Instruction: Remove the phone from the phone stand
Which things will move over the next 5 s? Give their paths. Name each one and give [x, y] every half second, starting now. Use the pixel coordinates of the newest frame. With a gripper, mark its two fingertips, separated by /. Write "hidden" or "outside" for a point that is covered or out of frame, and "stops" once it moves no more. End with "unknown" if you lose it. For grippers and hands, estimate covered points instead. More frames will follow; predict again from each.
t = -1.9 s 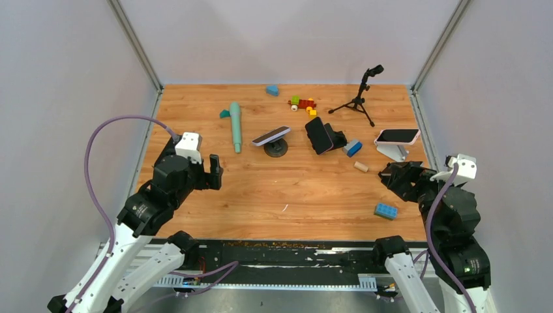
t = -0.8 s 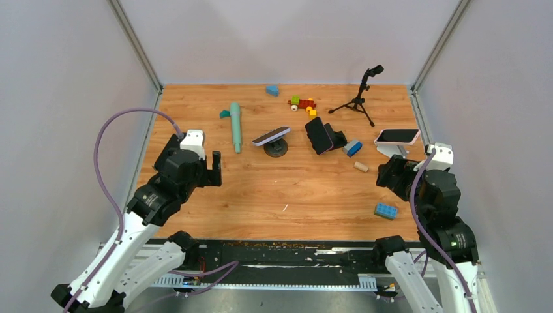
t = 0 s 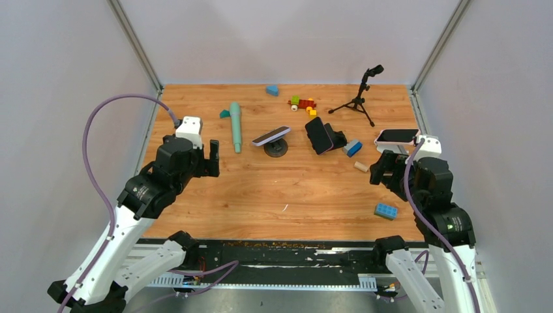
robot's left gripper: [189, 154]/[218, 157] [179, 142]/[207, 142] [205, 130]/[230, 133] [223, 142]/[247, 148] [204, 159]/[229, 165] [194, 165]/[221, 170] [188, 164]/[215, 167] stops
robot's right gripper: [372, 166]/[403, 171] [363, 172]/[391, 175] [361, 175]/[389, 177] [360, 176]/[388, 178] [352, 173]/[379, 175] [323, 155]/[351, 149] [304, 146]/[327, 132] [305, 142]/[325, 127] [312, 143]/[331, 128] stops

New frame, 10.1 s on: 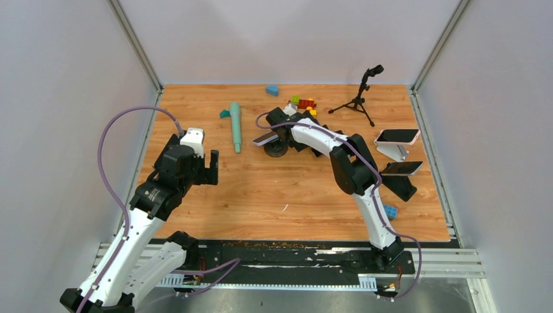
black phone: [315, 137] [317, 139] [319, 140] [320, 139] [318, 139] [312, 163] [307, 186] [307, 198] stops
robot's right gripper: [312, 143]/[326, 132] [313, 143]/[326, 132] [316, 146]/[329, 134] [317, 144]/[330, 132] [316, 141]/[332, 130] [303, 165]/[321, 156] [298, 189]/[316, 181] [299, 200]/[316, 193] [293, 199]/[316, 192] [295, 200]/[318, 191] [300, 187]/[325, 178]

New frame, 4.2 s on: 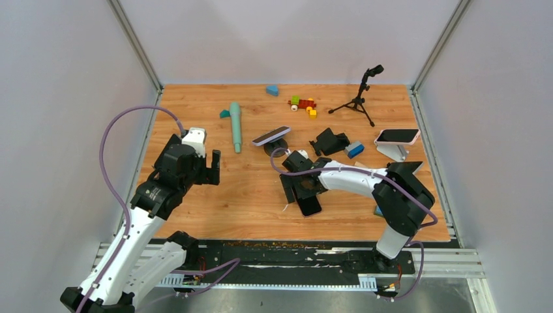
robot's left gripper: [191, 165]/[218, 168] [192, 165]/[219, 168] [198, 166]/[224, 170] [215, 146]/[239, 154] [243, 116]/[263, 126] [264, 113]/[281, 122] [257, 115]/[272, 119] [265, 127]/[277, 129] [268, 130]/[278, 132] [268, 135]/[278, 136] [268, 136]/[276, 137]
robot's right gripper: [292, 200]/[315, 192] [294, 188]/[318, 179] [308, 193]/[333, 186] [317, 204]/[341, 198] [321, 208]/[345, 202] [324, 211]/[349, 205] [324, 212]/[349, 206] [328, 214]/[353, 207] [332, 212]/[357, 207] stops

